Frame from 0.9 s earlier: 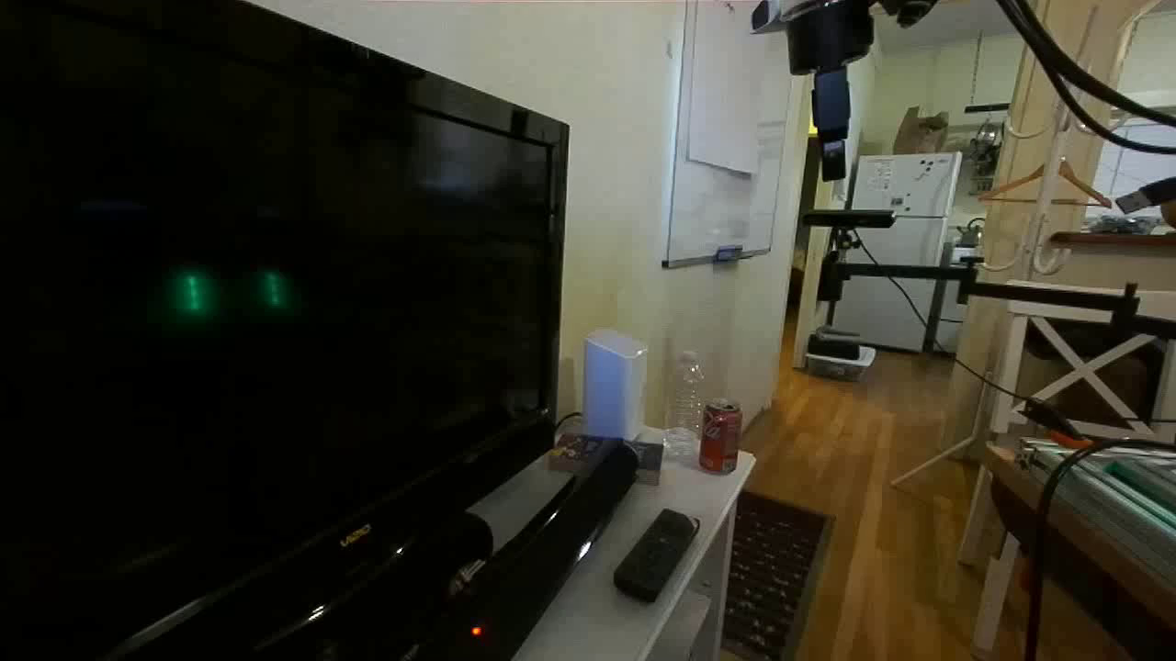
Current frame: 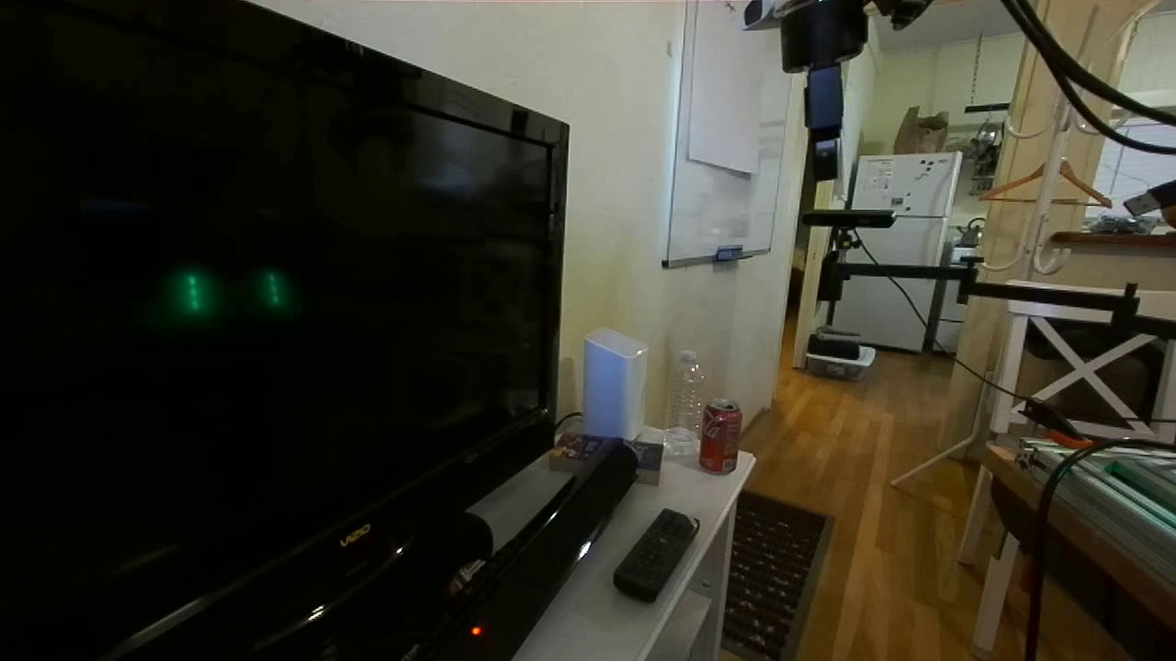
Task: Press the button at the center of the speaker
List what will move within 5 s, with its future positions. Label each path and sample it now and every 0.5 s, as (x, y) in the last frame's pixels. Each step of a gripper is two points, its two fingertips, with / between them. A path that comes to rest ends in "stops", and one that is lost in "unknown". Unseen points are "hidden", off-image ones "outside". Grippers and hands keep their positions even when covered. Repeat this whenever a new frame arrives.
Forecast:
gripper: (822, 175)/(823, 181) (744, 210)/(745, 194) (677, 262)/(658, 249) (664, 274)/(643, 264) (586, 411)/(551, 432) (499, 449)/(483, 457) (492, 457)/(491, 457) (477, 517)/(476, 517) (454, 565)/(453, 566) (458, 565)/(457, 566) (458, 579)/(456, 580)

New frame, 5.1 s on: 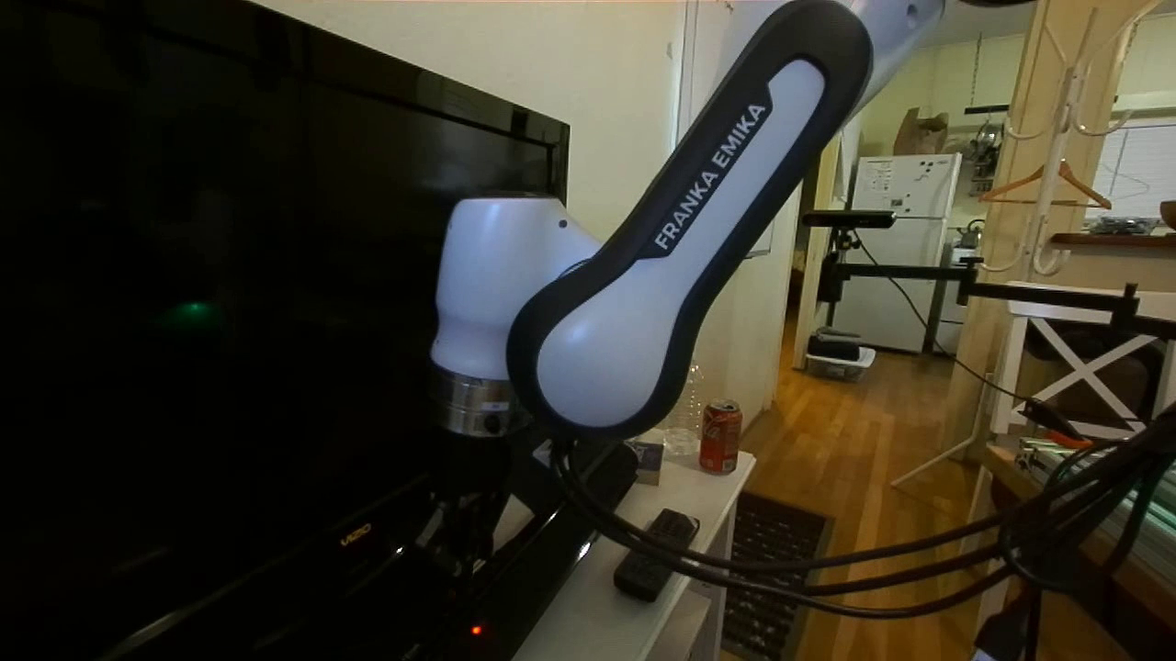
gripper: (459, 581)/(457, 583) (460, 585)/(459, 586) (458, 586)/(457, 587) (456, 585)/(455, 586) (426, 561)/(425, 562) (445, 574)/(444, 575) (462, 581)/(461, 582) (463, 583)/(462, 584) (462, 585)/(462, 585) (454, 529)/(453, 530) (488, 474)/(487, 475)

